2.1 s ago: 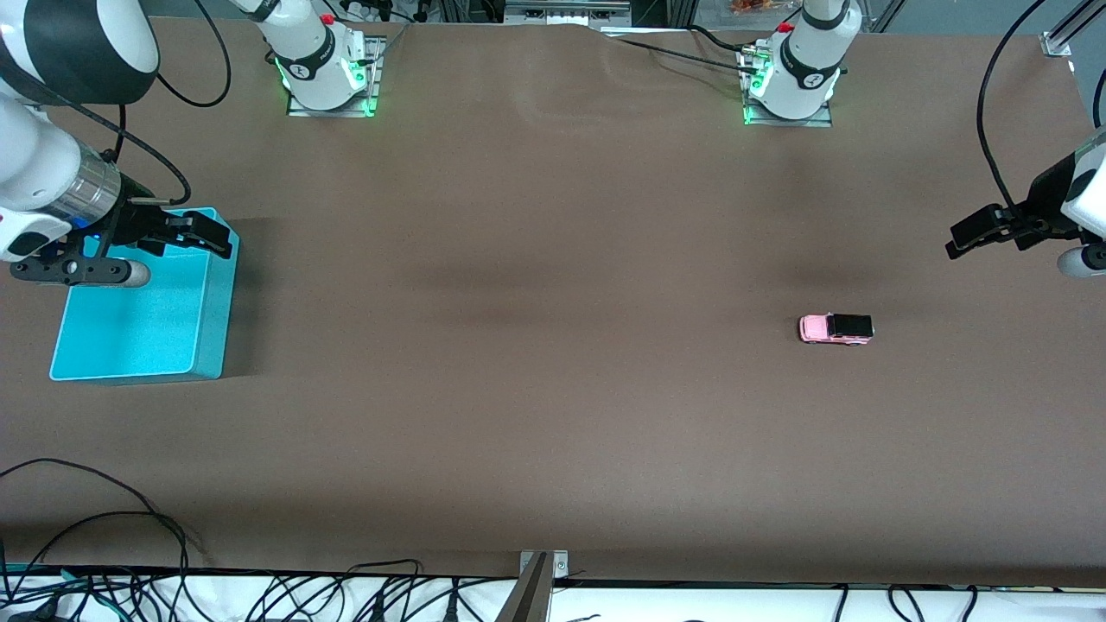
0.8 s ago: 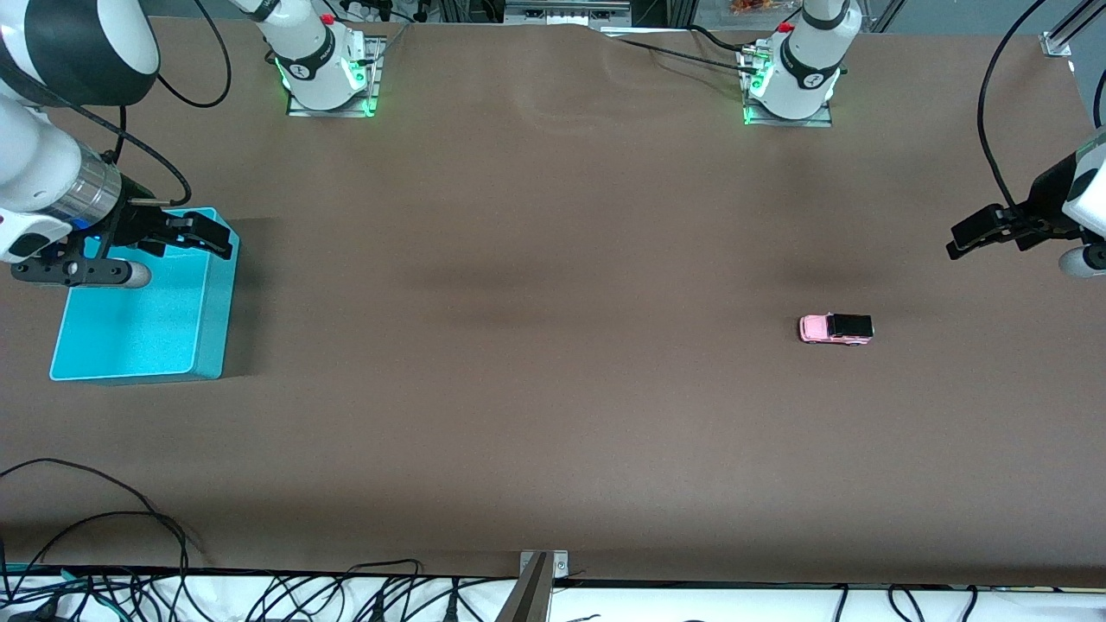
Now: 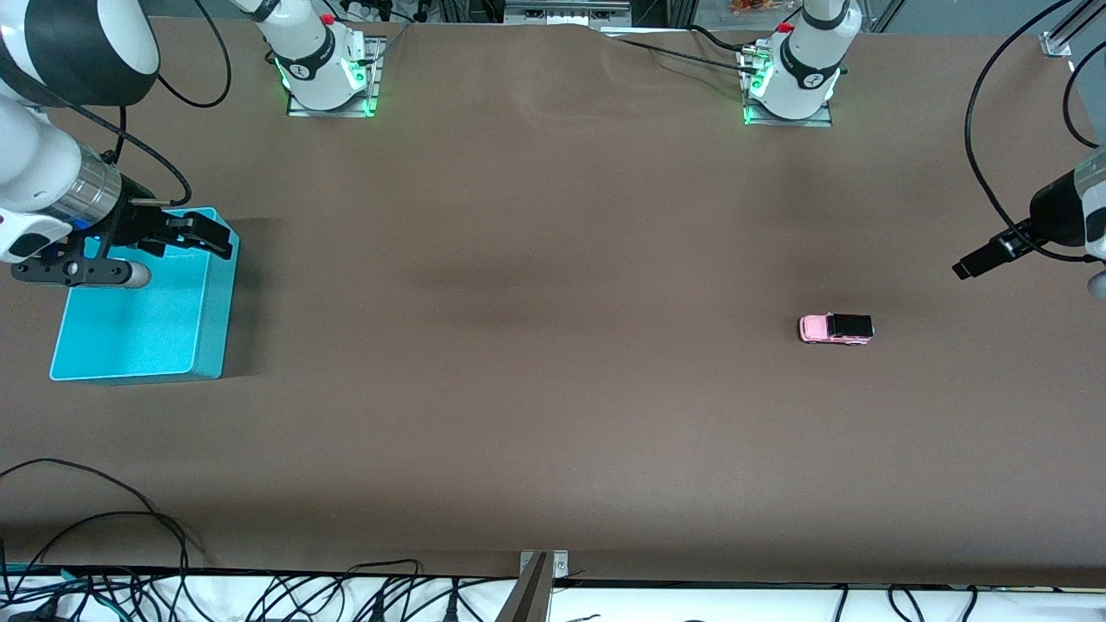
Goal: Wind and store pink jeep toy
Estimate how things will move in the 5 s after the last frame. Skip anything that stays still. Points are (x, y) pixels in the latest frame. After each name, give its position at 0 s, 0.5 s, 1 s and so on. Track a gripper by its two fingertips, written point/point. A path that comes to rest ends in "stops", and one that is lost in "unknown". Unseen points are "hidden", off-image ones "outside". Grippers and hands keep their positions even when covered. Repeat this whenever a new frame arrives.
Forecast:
pink toy jeep with black roof: (836, 328) (836, 328) (836, 328) (836, 328) (836, 328) (836, 330) (810, 332) (770, 331) (745, 330) (744, 330) (764, 333)
robot's left gripper: (958, 271)/(1009, 243) (926, 313)/(947, 262) (891, 344)/(889, 294) (867, 342)/(859, 297) (844, 347)/(838, 304) (841, 341)/(838, 318) (815, 346)/(814, 322) (773, 340)/(769, 317) (745, 339)/(743, 316) (743, 340)/(741, 317) (765, 343)/(763, 320)

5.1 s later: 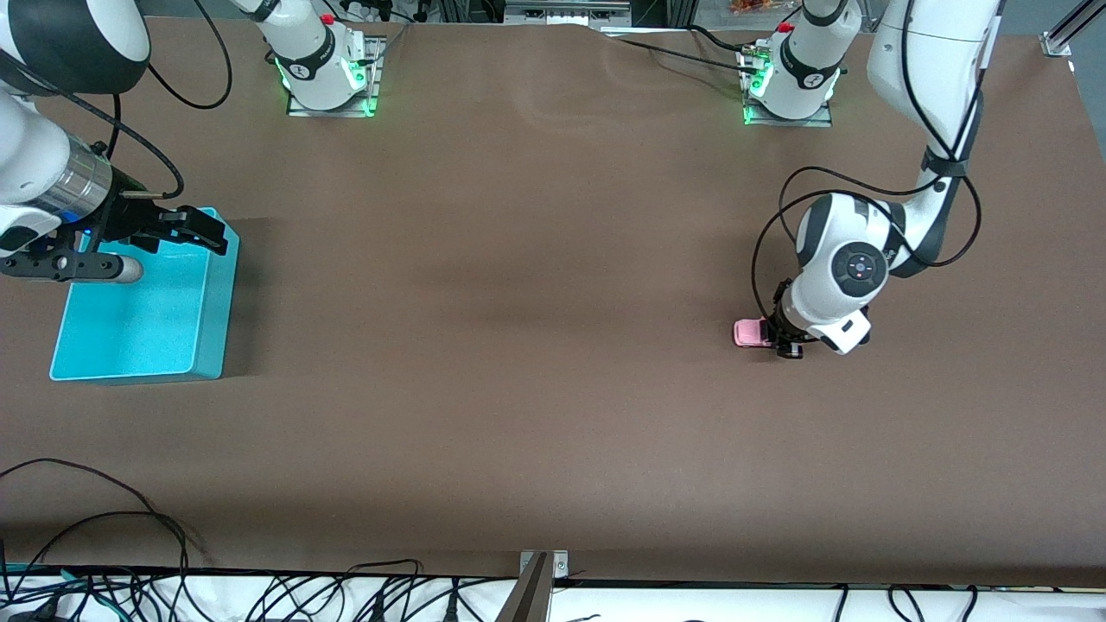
pink toy jeep with black roof: (771, 333) (826, 339) (871, 342) (855, 340) (795, 333) (705, 325) (558, 311) (384, 291) (281, 278) (264, 276) (264, 276)
robot's left gripper: (775, 344)/(773, 321) (831, 350)/(830, 327) (877, 353)/(876, 330) (886, 360)/(885, 321) (943, 348)/(949, 299) (983, 359)/(1006, 311) (1011, 348)/(1066, 320) (977, 313)/(1045, 311) (926, 273)/(992, 276) (937, 271)/(1004, 272) (939, 272)/(1005, 273)

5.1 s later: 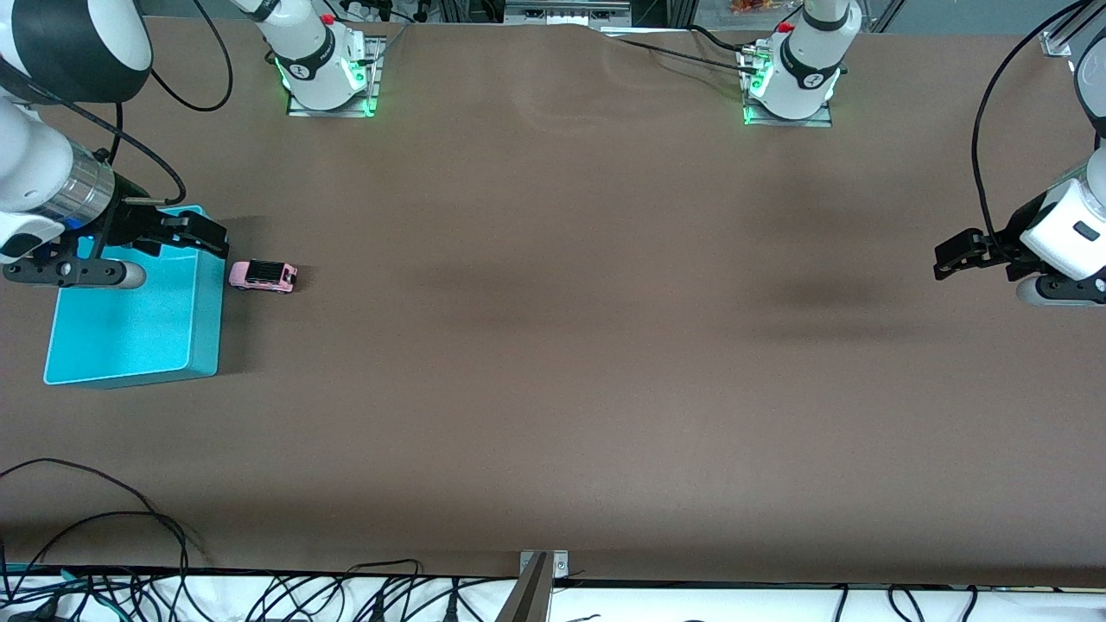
robot's right gripper: (162, 250)/(223, 251) (165, 248)/(226, 250) (169, 250)/(229, 253) (178, 258)/(237, 261) (213, 270)/(265, 275) (223, 255)/(269, 263) (237, 239)/(273, 261) (252, 248)/(271, 284) (258, 257)/(270, 294) stops

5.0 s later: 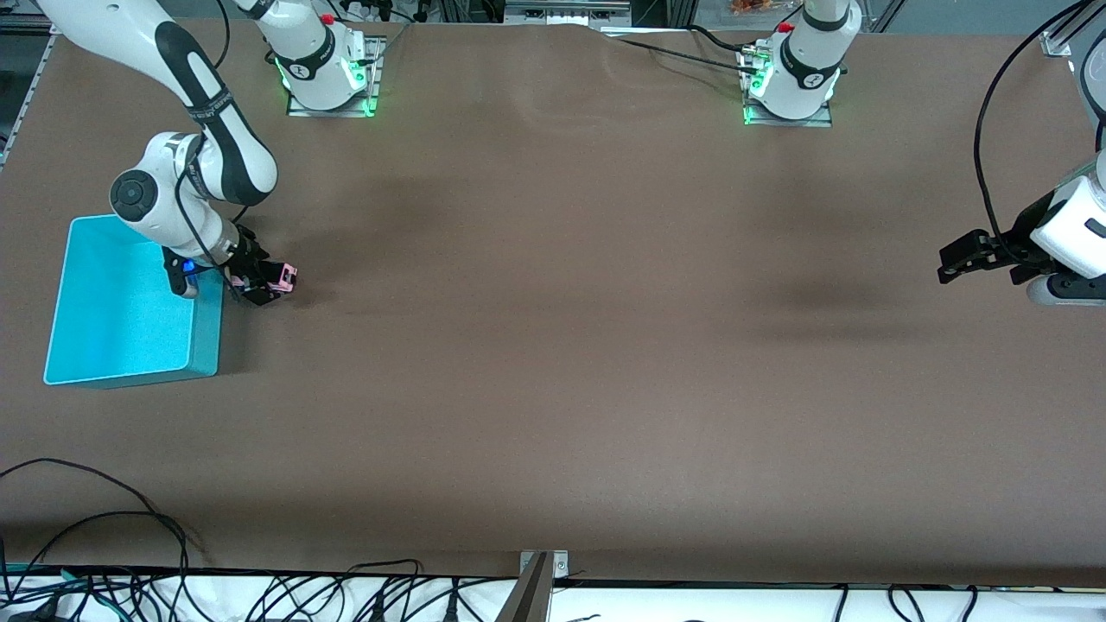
pink toy jeep with black roof: (264, 278) (263, 287) (256, 282) (220, 273) (165, 268) (151, 271) stops
robot's right gripper: (264, 258)/(275, 295) (264, 276)/(270, 296) (256, 269)/(265, 289) (214, 263)/(236, 272) (152, 253)/(178, 256) (130, 265)/(157, 269) (140, 260)/(165, 263) (142, 261)/(176, 266) (122, 265)/(170, 272) (100, 263)/(155, 269) (112, 254)/(168, 259)

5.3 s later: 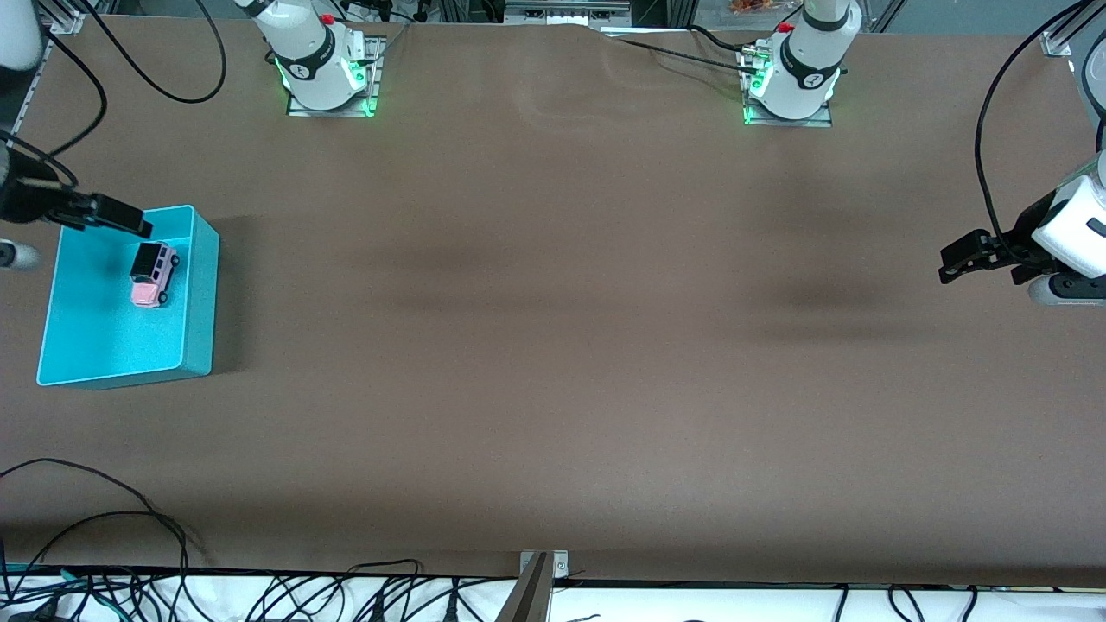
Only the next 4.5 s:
robot's left gripper: (945, 276)/(1012, 277) (945, 276)/(1012, 277) (945, 276)/(1012, 277) (945, 276)/(1012, 277) (945, 276)/(1012, 277) (945, 276)/(1012, 277) (947, 277)/(1014, 278) (960, 278)/(1028, 278) (965, 278)/(1034, 278) (973, 279)/(1042, 277)
robot's right gripper: (85, 220)/(145, 227) (90, 189)/(154, 196) (85, 183)/(150, 190) (89, 175)/(154, 183) (91, 175)/(155, 183) (93, 171)/(158, 178) (96, 170)/(160, 177) (99, 171)/(164, 176) (87, 169)/(154, 174) (90, 173)/(156, 179)

